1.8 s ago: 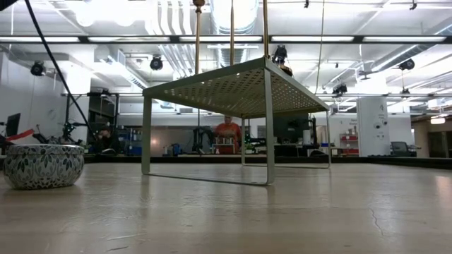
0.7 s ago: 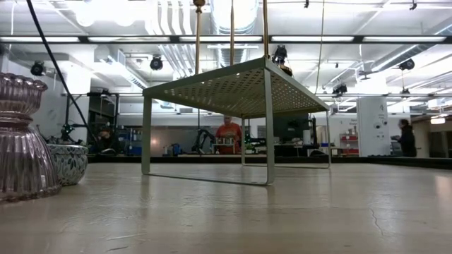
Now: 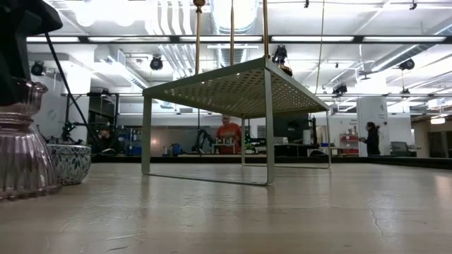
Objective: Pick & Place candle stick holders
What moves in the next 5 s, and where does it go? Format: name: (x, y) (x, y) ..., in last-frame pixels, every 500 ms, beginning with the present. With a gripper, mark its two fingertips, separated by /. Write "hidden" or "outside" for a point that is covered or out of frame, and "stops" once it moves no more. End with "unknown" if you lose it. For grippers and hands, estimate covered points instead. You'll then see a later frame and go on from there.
pink ribbed glass candle holder: (14, 138) (69, 106) (261, 3) (288, 2) (314, 2) (340, 1) (333, 4) (380, 6) (387, 11) hidden (352, 6)
robot's left gripper: (34, 103)/(19, 105) (66, 66)/(62, 65) outside outside outside outside outside outside outside outside outside

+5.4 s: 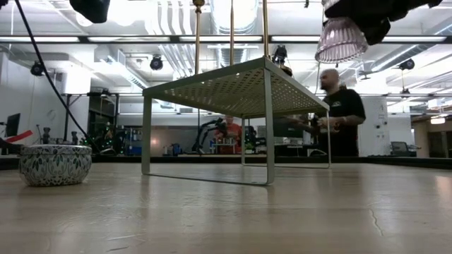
pink ribbed glass candle holder: (340, 31) (325, 53) (311, 72) (308, 76) (304, 80) stops
robot's left gripper: outside outside outside outside outside outside outside (122, 13)/outside (103, 93)/(94, 78) (88, 117)/(86, 113) (68, 147)/(68, 147)
robot's right gripper: (325, 15)/(323, 24) (308, 54)/(312, 58) (297, 70)/(301, 72) (295, 74)/(300, 76) (291, 78)/(295, 80) (289, 77)/(297, 80) (300, 64)/(308, 70) (322, 25)/(321, 39) outside outside outside

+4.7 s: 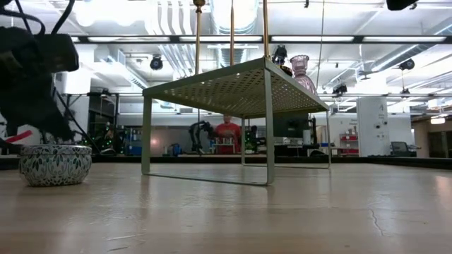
round leaf-patterned candle tin: (55, 165) (57, 167) (75, 172) (129, 181) (165, 183) (165, 183) (165, 183) (165, 183) (165, 183) (165, 182) (172, 182)
robot's left gripper: (80, 127)/(79, 126) (78, 151)/(78, 151) (102, 176)/(102, 176) (178, 176)/(179, 176) (204, 103)/(204, 102) (172, 40)/(172, 40) outside outside outside outside (71, 10)/(70, 9)
robot's right gripper: outside outside outside outside outside outside outside/(184, 11) (124, 1)/(139, 66) (145, 126)/(153, 141) (151, 164)/(157, 162) (164, 171)/(164, 166)

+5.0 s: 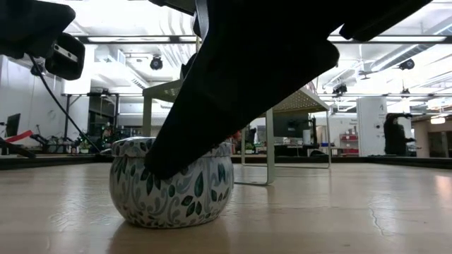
round leaf-patterned candle tin: (172, 182) (186, 181) (223, 104) (317, 33) (373, 7) (372, 32) (341, 54) (316, 58) (303, 71) (297, 77) (296, 78)
robot's left gripper: (71, 10)/(70, 9) (71, 10)/(70, 10) (71, 11)/(70, 10) (71, 15)/(70, 14) (72, 23)/(71, 22) (98, 39)/(97, 39) (82, 0)/outside outside (69, 8)/(68, 7) (64, 5)/(64, 5) (65, 6)/(64, 6)
robot's right gripper: (164, 171)/(164, 166) (177, 162)/(171, 160) (221, 89)/(194, 117) outside/(262, 44) outside/(342, 20) (373, 7)/(348, 39) (338, 38)/(329, 55) (312, 50)/(310, 62) (296, 63)/(297, 72) (287, 73)/(289, 80) (285, 68)/(287, 77)

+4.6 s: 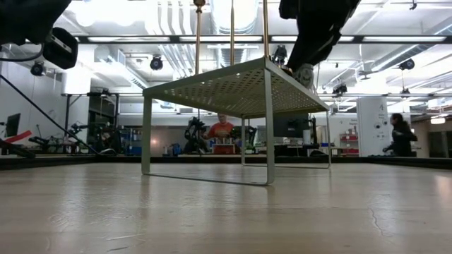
robot's left gripper: (64, 6)/(64, 5) (65, 7)/(64, 6) (65, 6)/(64, 5) (67, 33)/(66, 33) (72, 32)/(71, 31) (71, 39)/(70, 38) (74, 43)/(74, 43) stops
robot's right gripper: (287, 73)/(289, 80) (284, 64)/(286, 74) (296, 48)/(295, 57) (322, 14)/(321, 16) outside outside (409, 14)/(408, 14) (400, 20)/(400, 20) (399, 24)/(399, 24) stops

